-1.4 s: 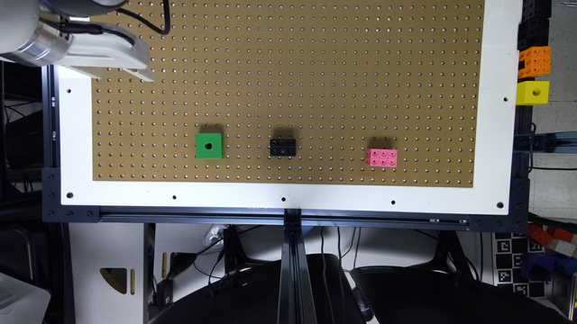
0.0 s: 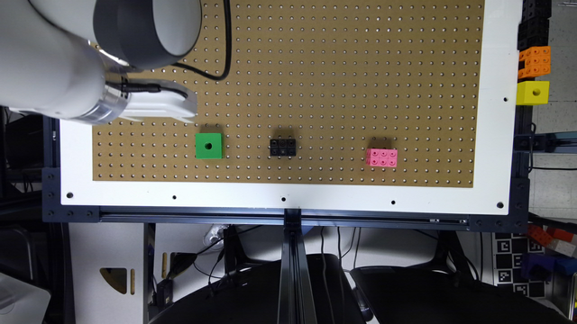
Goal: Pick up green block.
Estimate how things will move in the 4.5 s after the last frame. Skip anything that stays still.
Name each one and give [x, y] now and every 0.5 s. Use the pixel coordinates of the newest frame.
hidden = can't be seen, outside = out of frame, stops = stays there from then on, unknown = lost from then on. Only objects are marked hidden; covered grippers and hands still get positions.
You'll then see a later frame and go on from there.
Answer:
gripper: [160, 116] [164, 122] [188, 132] [197, 135] [203, 136] [200, 139] [207, 151] [208, 155] [207, 155] [202, 154]

